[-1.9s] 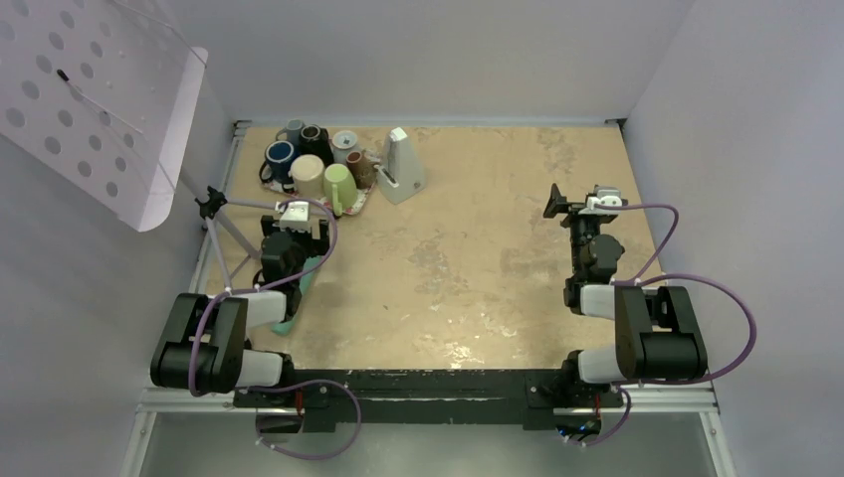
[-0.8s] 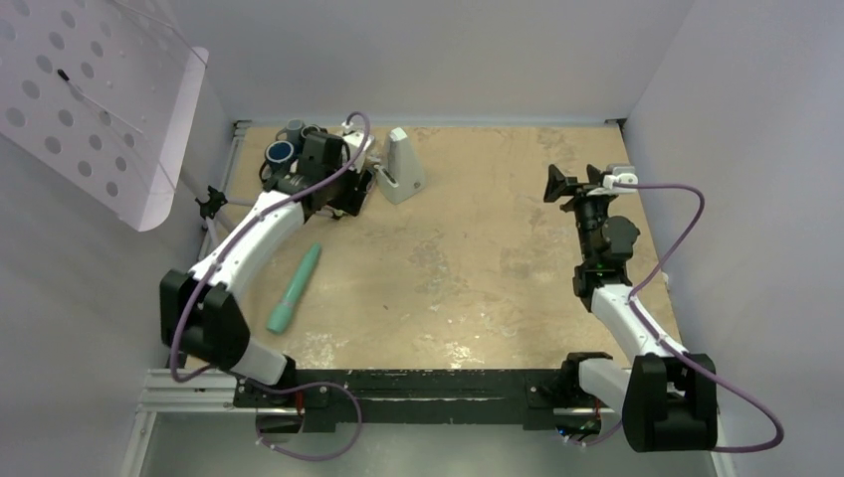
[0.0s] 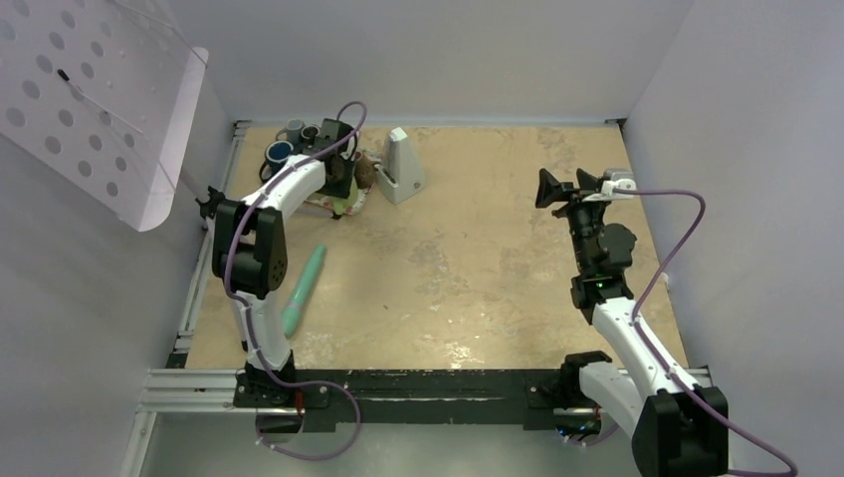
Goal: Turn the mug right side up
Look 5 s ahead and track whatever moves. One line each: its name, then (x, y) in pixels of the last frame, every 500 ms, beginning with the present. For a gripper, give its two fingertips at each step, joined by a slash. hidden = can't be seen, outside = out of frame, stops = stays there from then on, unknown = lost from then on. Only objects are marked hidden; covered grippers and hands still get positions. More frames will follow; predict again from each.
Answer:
light green mug: (342, 188) (350, 189) (371, 185) (388, 179) (426, 173) (541, 185) (570, 218) (576, 227) stops
small brown mug: (365, 169) (364, 166) (364, 166) (364, 166) (364, 166) (364, 166) (364, 166) (364, 166) (365, 167) (364, 169) (348, 187)
teal toy microphone: (303, 290) (309, 292) (316, 294) (327, 297) (343, 298) (358, 298) (373, 297) (389, 294) (403, 291) (414, 289) (423, 286)
robot's left gripper: (331, 194)/(342, 196) (334, 197)/(338, 197) (353, 193)/(356, 192) (378, 193)/(381, 192) (376, 202)/(392, 192) (337, 191)/(365, 196) (325, 187)/(353, 200) (338, 160)/(365, 171) (347, 160)/(372, 161) (350, 159)/(371, 158) (335, 175)/(356, 176)
robot's right gripper: (542, 169)/(577, 169) (532, 164)/(567, 162) (428, 189)/(448, 186) (400, 193)/(408, 196) (402, 185)/(402, 185) (530, 176)/(533, 177) (557, 231)/(561, 232) (550, 223)/(576, 226) (556, 211)/(586, 215) stops

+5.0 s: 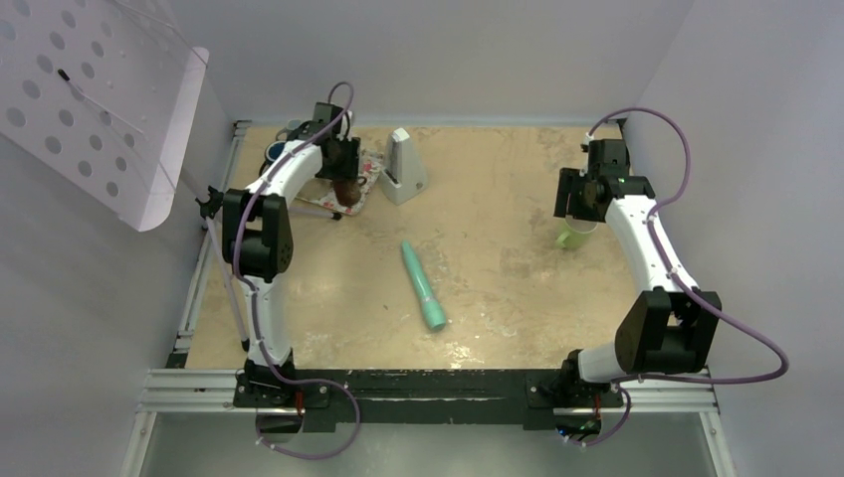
small brown mug: (347, 188) (350, 192) (359, 200) (369, 212) (377, 213) (388, 213) (465, 205) (509, 204) stops
teal toy microphone: (423, 286) (431, 282) (439, 279) (443, 278) (439, 279) (432, 282) (426, 285) (426, 285) (427, 284) (432, 282) (435, 281)
robot's left gripper: (335, 177)/(355, 179) (338, 178)/(357, 183) (345, 189)/(364, 188) (356, 205)/(374, 197) (367, 209)/(382, 198) (352, 212)/(376, 201) (332, 210)/(359, 206) (326, 196)/(353, 199) (318, 155)/(343, 170) (332, 129)/(360, 145) (338, 141)/(360, 154)
robot's right gripper: (559, 214)/(589, 217) (453, 208)/(478, 199) (384, 209)/(402, 206) (379, 225)/(390, 228) (379, 223)/(381, 225) (391, 212)/(391, 212) (469, 200)/(470, 200) (499, 204)/(500, 204) (485, 198)/(505, 194) stops

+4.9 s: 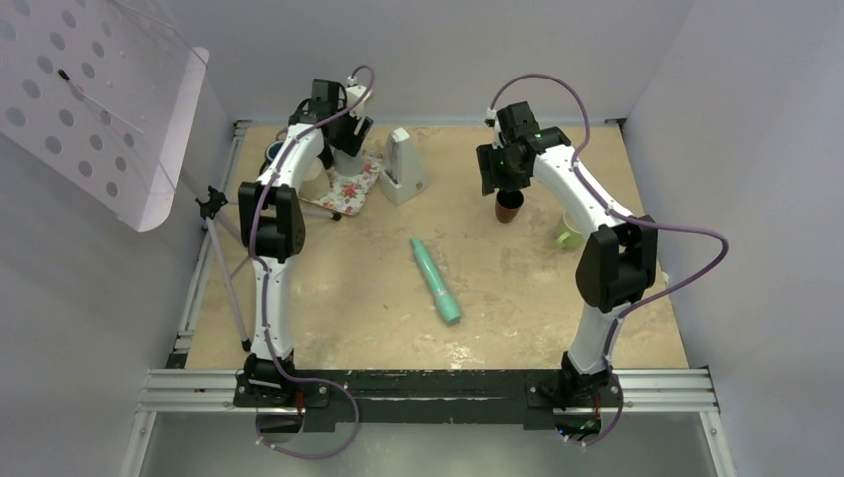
light grey mug: (348, 158) (350, 174) (351, 179) (349, 182) (344, 187) (357, 194) (371, 191) (385, 184) (441, 211) (478, 263) (485, 279)
robot's left gripper: (338, 137)/(360, 150) (339, 158)/(359, 171) (338, 160)/(362, 178) (342, 162)/(360, 175) (327, 172)/(351, 176) (337, 180)/(362, 177) (351, 184)/(372, 173) (364, 179)/(380, 163) (337, 190)/(370, 186) (298, 175)/(333, 189) (301, 160)/(330, 180)
robot's right gripper: (485, 193)/(506, 189) (488, 197)/(509, 194) (490, 209)/(510, 205) (490, 205)/(510, 202) (398, 195)/(422, 190) (389, 204)/(399, 211) (374, 189)/(379, 198) (378, 181)/(379, 182) (422, 204)/(425, 203) (469, 283)/(473, 282) (458, 285)/(476, 280)

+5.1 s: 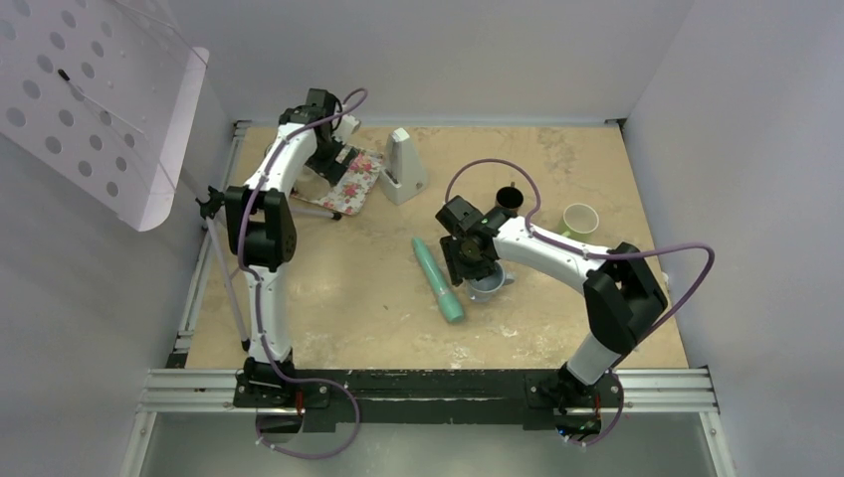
cream mug: (311, 179) (330, 183) (344, 188) (344, 185) (346, 182) (351, 175) (365, 151) (382, 149) (451, 144) (610, 190) (602, 163)
robot's left gripper: (305, 166)/(333, 185) (340, 173)/(364, 188) (329, 164)/(351, 185) (312, 181)/(327, 198) (324, 188)/(325, 189) (326, 188)/(328, 188) (347, 176)/(349, 176) (354, 185)/(356, 184) (318, 183)/(346, 190) (306, 182)/(337, 191) (305, 191)/(337, 200)
robot's right gripper: (458, 283)/(476, 278) (457, 274)/(476, 269) (457, 271)/(476, 266) (452, 263)/(472, 257) (450, 259)/(470, 253) (418, 228)/(452, 220) (380, 171)/(400, 168) (363, 164)/(364, 164) (438, 147)/(441, 147) (606, 196)/(609, 197) (589, 163)/(592, 163)

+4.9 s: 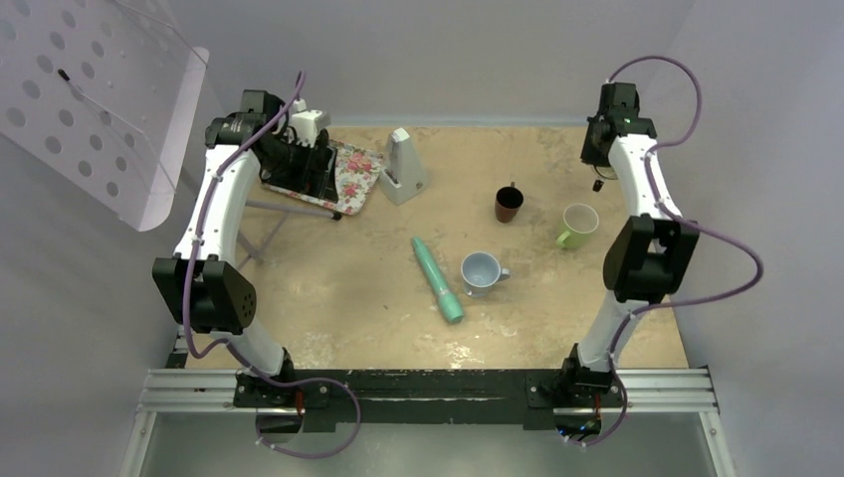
cream mug: (604, 163) (590, 158) (580, 156) (575, 152) (574, 152) (574, 152) (574, 152) hidden hidden hidden (574, 152)
black mug: hidden hidden hidden hidden (317, 151) (322, 158) (332, 184) (335, 183) (337, 182) (337, 187) (336, 176)
robot's left gripper: (305, 190)/(337, 199) (302, 193)/(334, 202) (294, 181)/(327, 192) (296, 153)/(328, 166) (301, 132)/(333, 142) (312, 136)/(332, 144) (319, 174)/(342, 193) (323, 168)/(344, 188) (329, 163)/(351, 183) (331, 172)/(350, 187) (323, 163)/(349, 165)
robot's right gripper: (592, 163)/(595, 163) (574, 157)/(577, 157) (565, 162)/(568, 162) (556, 149)/(576, 152) (560, 130)/(592, 132) (535, 147)/(567, 146) (531, 149)/(564, 147) (523, 171)/(555, 170) (522, 172)/(554, 170) (523, 173)/(555, 172) (431, 170)/(461, 161)

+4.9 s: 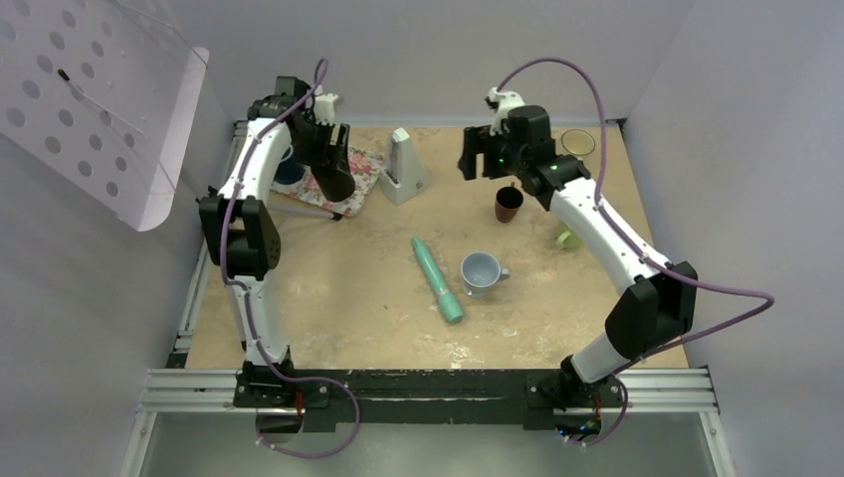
black mug: (334, 178) (346, 165) (356, 156) (374, 158) (427, 182) (451, 207) stops
dark blue mug: (283, 163) (283, 163) (283, 163) (283, 163) (283, 163) (285, 164) (287, 166) (302, 172) (324, 180) (344, 188) (344, 188)
robot's left gripper: (323, 167)/(349, 171) (331, 156)/(356, 151) (352, 156)/(369, 145) (352, 153)/(374, 148) (324, 149)/(354, 151) (280, 134)/(315, 151) (276, 150)/(306, 170) (293, 156)/(317, 173) (328, 182)/(347, 202) (313, 132)/(340, 153) (314, 160)/(343, 153)
robot's right gripper: (459, 165)/(491, 158) (369, 188)/(388, 182) (364, 176)/(366, 174) (380, 175)/(381, 174) (433, 181)/(436, 180) (441, 203)/(443, 203) (429, 200)/(442, 196) (434, 190)/(451, 185) (438, 193)/(454, 187) (439, 198)/(455, 192) (440, 201)/(456, 195)

